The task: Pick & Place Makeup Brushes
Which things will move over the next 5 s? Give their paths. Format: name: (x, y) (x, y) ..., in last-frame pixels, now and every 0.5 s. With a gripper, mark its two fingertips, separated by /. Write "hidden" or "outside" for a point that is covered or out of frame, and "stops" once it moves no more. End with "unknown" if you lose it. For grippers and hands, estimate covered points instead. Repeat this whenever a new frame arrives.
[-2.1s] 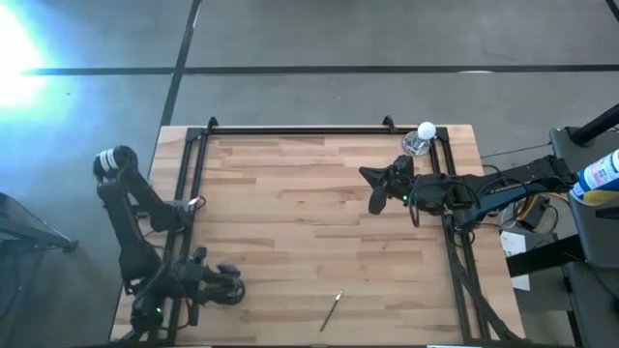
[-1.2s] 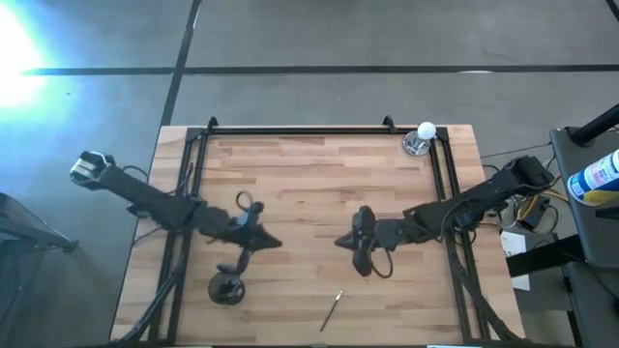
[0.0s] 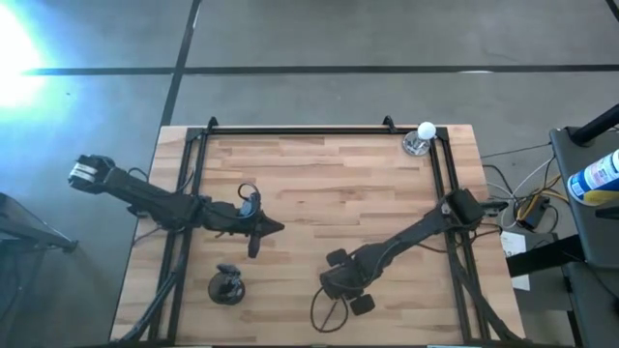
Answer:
thin black makeup brush: (333, 309) (333, 309) (330, 301) (328, 293) (326, 290) (325, 291) (323, 289) (315, 277) (296, 264) (287, 258) (286, 256)
robot's left gripper: (284, 227)/(284, 227) (283, 229)/(283, 229) (281, 232)/(281, 233) (282, 236)/(283, 239) (282, 236)/(282, 239) (281, 236)/(282, 239) (281, 236)/(282, 239) (279, 242)/(280, 245) (278, 247)/(279, 248) (286, 249)/(287, 250) (300, 248)/(301, 249)
robot's right gripper: (343, 293)/(340, 287) (344, 290)/(343, 288) (344, 281)/(344, 281) (339, 261)/(339, 261) (336, 265)/(336, 263) (340, 277)/(336, 270) (335, 276)/(335, 275) (333, 272)/(333, 272) (315, 254)/(315, 254) (306, 243)/(306, 243) (304, 242)/(303, 242)

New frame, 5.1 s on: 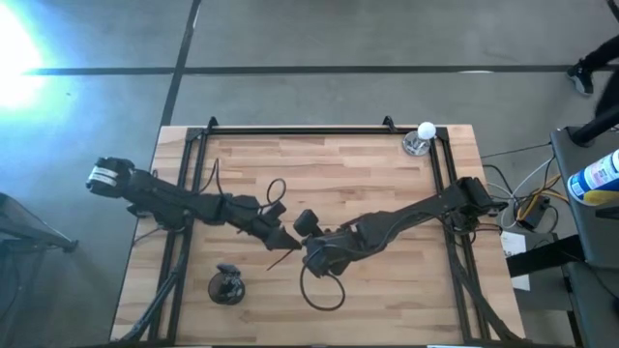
thin black makeup brush: (285, 255) (274, 253) (236, 259) (226, 269) (229, 276) (228, 280) stops
robot's left gripper: (301, 246)/(302, 248) (291, 245)/(291, 245) (251, 247)/(251, 247) (223, 265)/(223, 266) (230, 260)/(230, 261) (234, 273)/(234, 273) (238, 283)/(237, 285) (237, 280)/(235, 286) (267, 249)/(267, 249) (277, 206)/(277, 206) (277, 191)/(277, 191)
robot's right gripper: (303, 242)/(303, 242) (298, 236)/(297, 234) (296, 225)/(296, 225) (292, 220)/(292, 220) (291, 213)/(291, 213) (291, 212)/(291, 212) (292, 212)/(292, 212) (291, 217)/(291, 217) (288, 231)/(288, 231) (295, 197)/(295, 197) (344, 183)/(344, 183)

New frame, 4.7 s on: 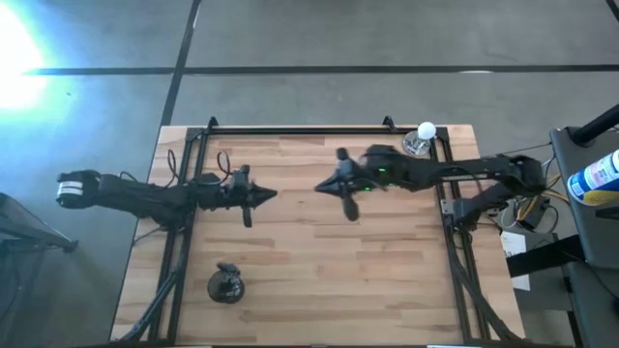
robot's left gripper: (277, 194)/(277, 194) (277, 192)/(277, 192) (276, 191)/(276, 191) (261, 191)/(261, 191) (252, 197)/(252, 197) (247, 201)/(247, 201) stops
robot's right gripper: (312, 190)/(312, 190) (358, 180)/(358, 180) (379, 183)/(379, 183) (398, 183)/(398, 183) (395, 188)/(395, 188) (392, 191)/(392, 191) stops

